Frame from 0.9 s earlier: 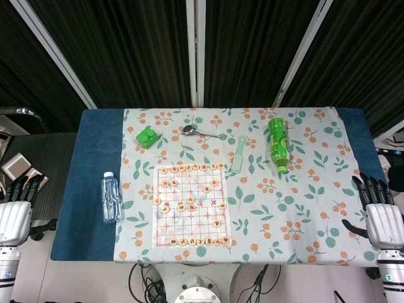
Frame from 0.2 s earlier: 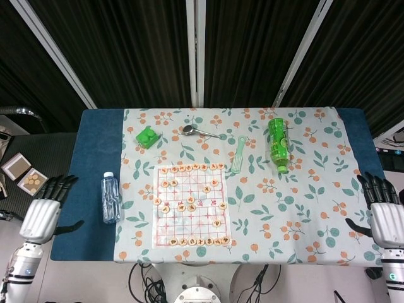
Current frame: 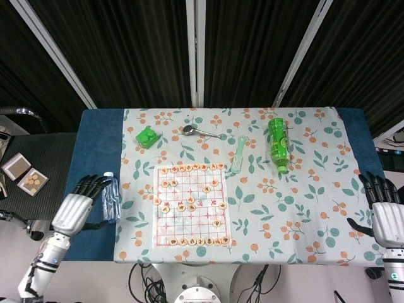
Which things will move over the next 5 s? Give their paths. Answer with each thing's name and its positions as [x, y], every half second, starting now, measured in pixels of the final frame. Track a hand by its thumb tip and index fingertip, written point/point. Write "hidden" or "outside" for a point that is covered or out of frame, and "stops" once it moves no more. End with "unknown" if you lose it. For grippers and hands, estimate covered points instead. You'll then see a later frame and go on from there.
round wooden Chinese chess piece: [165, 209] [165, 209] [165, 209] [165, 209] [165, 209] [165, 209] [165, 209] [169, 204] [176, 199] [177, 194] [176, 192]
left robot hand: [107, 222]/[111, 181] [146, 222]/[156, 193] [158, 219]/[167, 196] [162, 219]/[168, 201] [165, 217]/[170, 203] [165, 215]/[169, 205] [165, 214]/[168, 205] [169, 209]/[173, 200] [175, 203]/[179, 194] [176, 198]/[180, 190] [175, 197]/[179, 187]
right robot hand: [348, 219]/[360, 175] [359, 223]/[373, 179] [362, 224]/[378, 180] [366, 225]/[383, 181] [369, 225]/[387, 181] [370, 225]/[388, 181] [370, 225]/[388, 181] [370, 224]/[389, 181] [371, 224]/[392, 181] stops

